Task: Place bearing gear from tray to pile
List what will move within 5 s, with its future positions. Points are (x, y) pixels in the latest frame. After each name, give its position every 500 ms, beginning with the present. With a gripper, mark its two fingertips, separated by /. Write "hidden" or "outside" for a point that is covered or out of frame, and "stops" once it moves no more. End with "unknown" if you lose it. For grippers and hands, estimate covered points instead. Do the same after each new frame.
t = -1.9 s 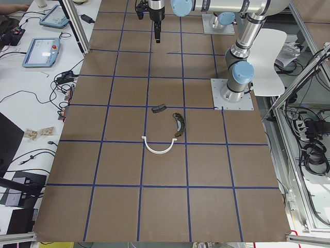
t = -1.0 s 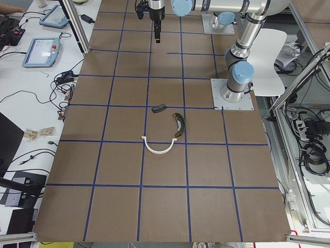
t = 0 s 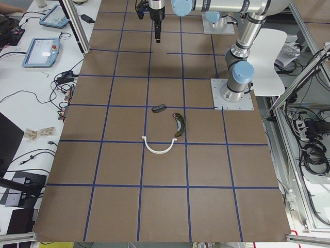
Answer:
robot's right gripper: outside outside outside outside outside outside outside outside (153, 19)/(153, 18) (151, 45)/(152, 44) (149, 37)/(151, 31)

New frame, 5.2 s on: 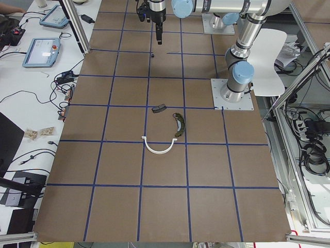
small black bearing gear: (153, 55) (153, 55) (153, 55) (153, 55) (152, 55) (152, 56) (151, 56) (144, 63) (149, 87) (155, 115) (158, 124)
robot's left gripper: (160, 45)/(160, 34) (157, 50)/(157, 40) (153, 49)/(153, 40) (155, 54)/(154, 46) (154, 59)/(153, 51) (153, 59)/(153, 53) (152, 56)/(151, 54) (144, 63)/(145, 60) (149, 97)/(150, 94) (157, 123)/(158, 120) (150, 122)/(153, 113)
robot's right gripper: (149, 21)/(151, 14) outside outside outside outside outside outside outside outside outside (159, 6)/(158, 5)

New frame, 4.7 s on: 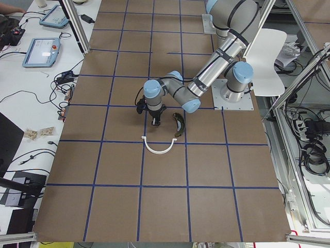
robot's left gripper: (157, 125)/(159, 121) (146, 119)/(151, 107) (144, 109)/(148, 97) (144, 95)/(147, 84) (142, 71)/(143, 60) (132, 58)/(132, 47) (130, 51)/(132, 42) (132, 55)/(133, 47) (131, 56)/(132, 50) (131, 54)/(131, 52) (128, 54)/(129, 52)
robot's right gripper: outside (156, 16)/(155, 14) (152, 45)/(152, 43) (150, 42)/(150, 36) (155, 8)/outside outside outside outside outside outside outside

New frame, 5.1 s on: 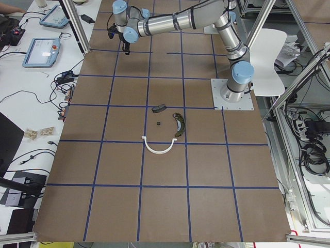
small black bearing gear: (127, 54) (138, 74) (149, 95) (160, 115) stops
robot's left gripper: (128, 55)/(128, 53) (135, 77)/(136, 75) (151, 108)/(152, 106) (162, 117)/(162, 115) (157, 115)/(159, 105) (147, 83)/(149, 72) (149, 54)/(148, 44) (152, 48)/(152, 39) (156, 46)/(155, 36) (157, 44)/(156, 34) (158, 44)/(157, 34)

